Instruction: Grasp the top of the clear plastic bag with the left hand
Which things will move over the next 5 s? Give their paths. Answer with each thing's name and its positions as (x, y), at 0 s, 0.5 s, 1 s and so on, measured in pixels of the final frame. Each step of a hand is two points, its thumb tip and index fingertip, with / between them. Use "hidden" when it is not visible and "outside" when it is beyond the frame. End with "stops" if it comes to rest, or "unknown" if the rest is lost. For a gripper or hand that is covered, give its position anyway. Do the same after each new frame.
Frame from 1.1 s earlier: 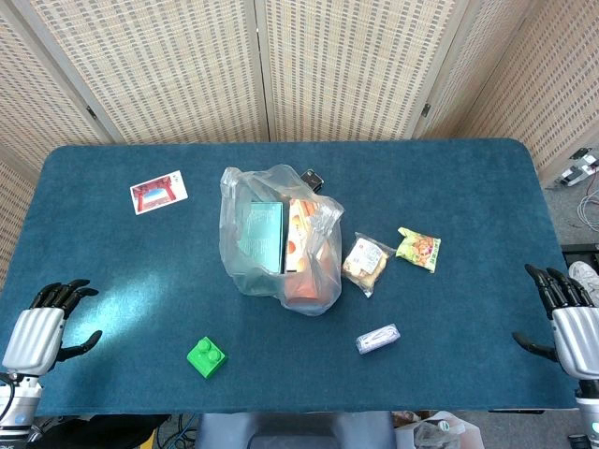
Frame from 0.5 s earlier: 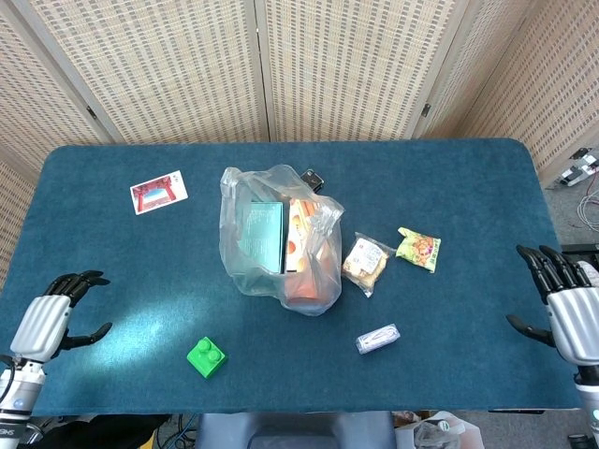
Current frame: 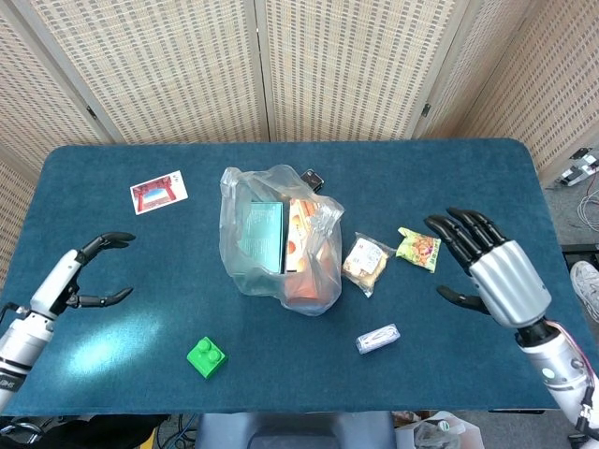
left robot hand: (132, 289)/(135, 237) (157, 241)/(178, 204) (189, 233)/(223, 210) (216, 223)/(253, 214) (225, 213)/(267, 216) (231, 207)/(277, 218) (231, 202)/(282, 214) (226, 197)/(282, 208) (234, 198)/(287, 204) (243, 196)/(293, 203) (246, 195)/(295, 204)
right robot hand: (438, 289)/(426, 220) (386, 260)/(362, 192) (358, 240)/(330, 170) (329, 235)/(285, 170) (317, 232)/(265, 168) (309, 223)/(255, 164) (306, 219)/(251, 157) (305, 215)/(251, 152) (300, 209)/(242, 143) (283, 209)/(218, 140) (269, 216)/(197, 150)

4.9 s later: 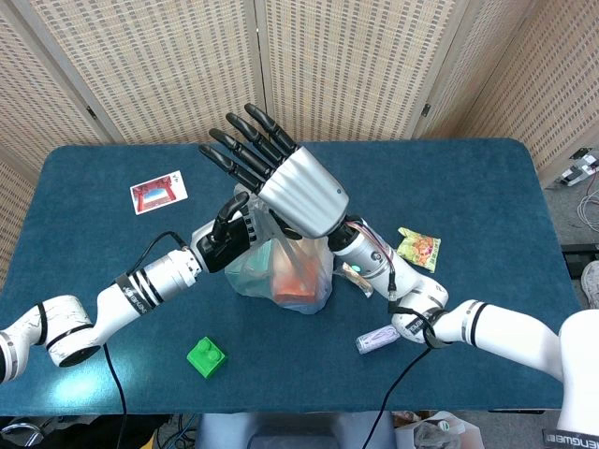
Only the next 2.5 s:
clear plastic bag with boxes: (280, 246) (279, 248) (278, 248) (277, 245) (275, 242) (261, 245)
left robot hand: (246, 195)/(295, 204) (239, 194)/(290, 201) (224, 190)/(279, 193) (213, 184)/(270, 181) (209, 175)/(266, 172) (220, 190)/(234, 212)
right robot hand: (271, 214)/(200, 148) (263, 224)/(191, 162) (266, 235)/(199, 179) (300, 242)/(242, 189) (366, 244)/(322, 193) (420, 252)/(388, 203)

